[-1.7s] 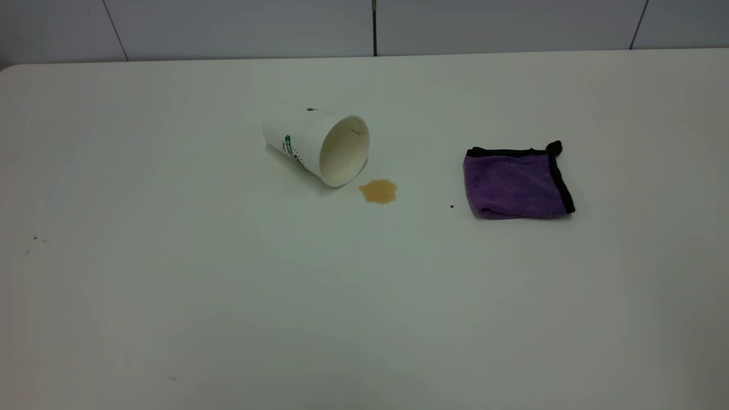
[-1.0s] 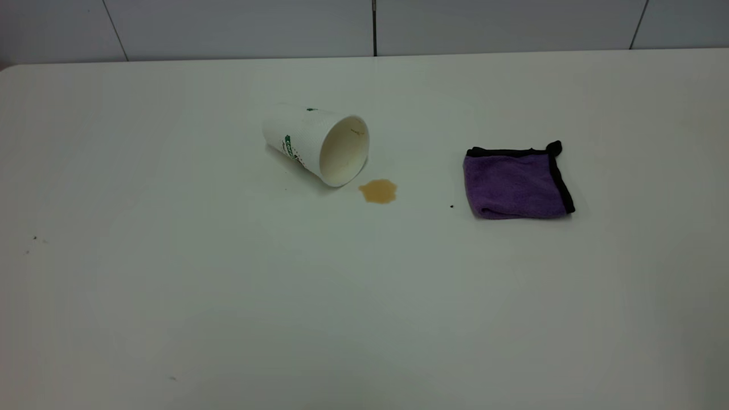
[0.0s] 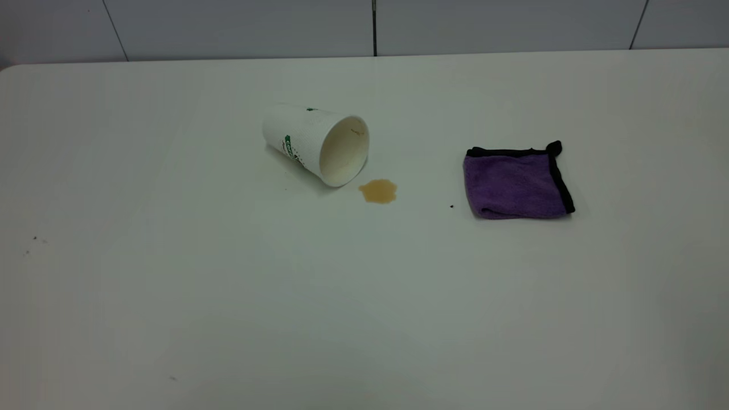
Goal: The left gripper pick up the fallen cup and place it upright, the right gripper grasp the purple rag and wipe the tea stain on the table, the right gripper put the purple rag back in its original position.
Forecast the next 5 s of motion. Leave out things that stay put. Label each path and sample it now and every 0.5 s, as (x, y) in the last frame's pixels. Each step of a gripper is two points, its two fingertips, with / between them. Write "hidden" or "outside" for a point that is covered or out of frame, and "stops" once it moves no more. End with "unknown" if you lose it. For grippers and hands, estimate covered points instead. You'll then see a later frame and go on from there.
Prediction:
white paper cup: (316, 145) (316, 145) (316, 145) (316, 145) (316, 145) (316, 145) (316, 145) (314, 145) (313, 145) (291, 117) (256, 97)
robot's left gripper: outside outside outside (79, 34)/(117, 48) (280, 92)/(307, 115) (350, 88)/(375, 127) (336, 91)/(359, 128) (309, 102)/(334, 137) (300, 116)/(324, 149) (286, 111)/(286, 112) (220, 58)/(220, 58)

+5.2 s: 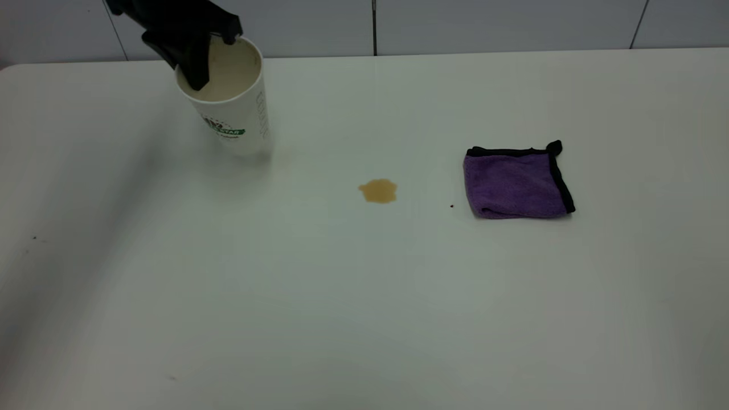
white paper cup: (228, 97) (241, 113) (253, 135) (261, 149) stops
robot's left gripper: (199, 85)/(199, 85) (209, 106)/(209, 106) (232, 135)/(232, 135) (227, 138)/(242, 141) (226, 56)/(255, 61) outside outside stops

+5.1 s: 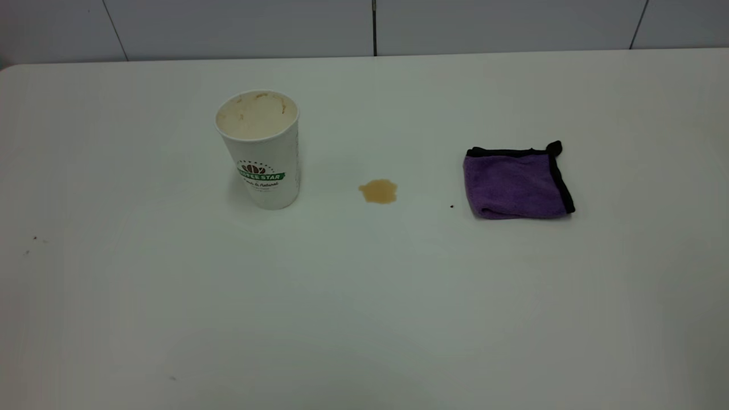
purple rag with black trim: (517, 183) (517, 183) (517, 183) (517, 183) (517, 183) (517, 183) (517, 183) (512, 184) (457, 184) (385, 199) (408, 207)
robot's right gripper: outside outside outside outside outside (569, 103)/(613, 92) (510, 143)/(546, 133) (509, 175)/(541, 158) (457, 167)/(459, 166) (376, 168)/(378, 166) (375, 235)/(376, 233)

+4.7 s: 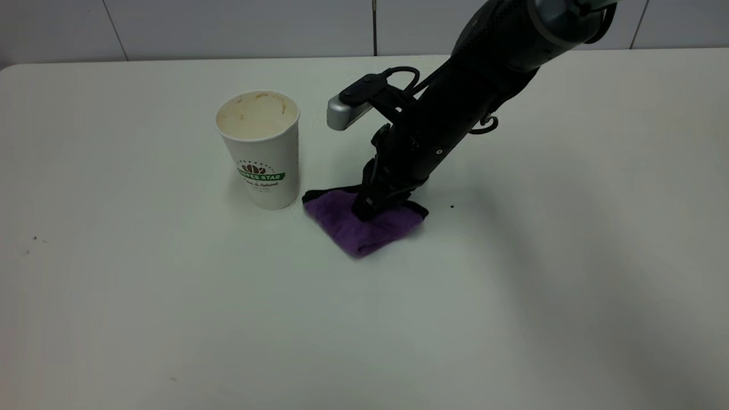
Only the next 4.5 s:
purple rag with black trim: (363, 219) (443, 198) (523, 177) (541, 184) (539, 200) stops
robot's right gripper: (357, 206)/(359, 204) (391, 209)/(394, 207) (499, 148)/(501, 147) (532, 182)/(538, 180) (503, 150)/(533, 141) outside outside outside stops

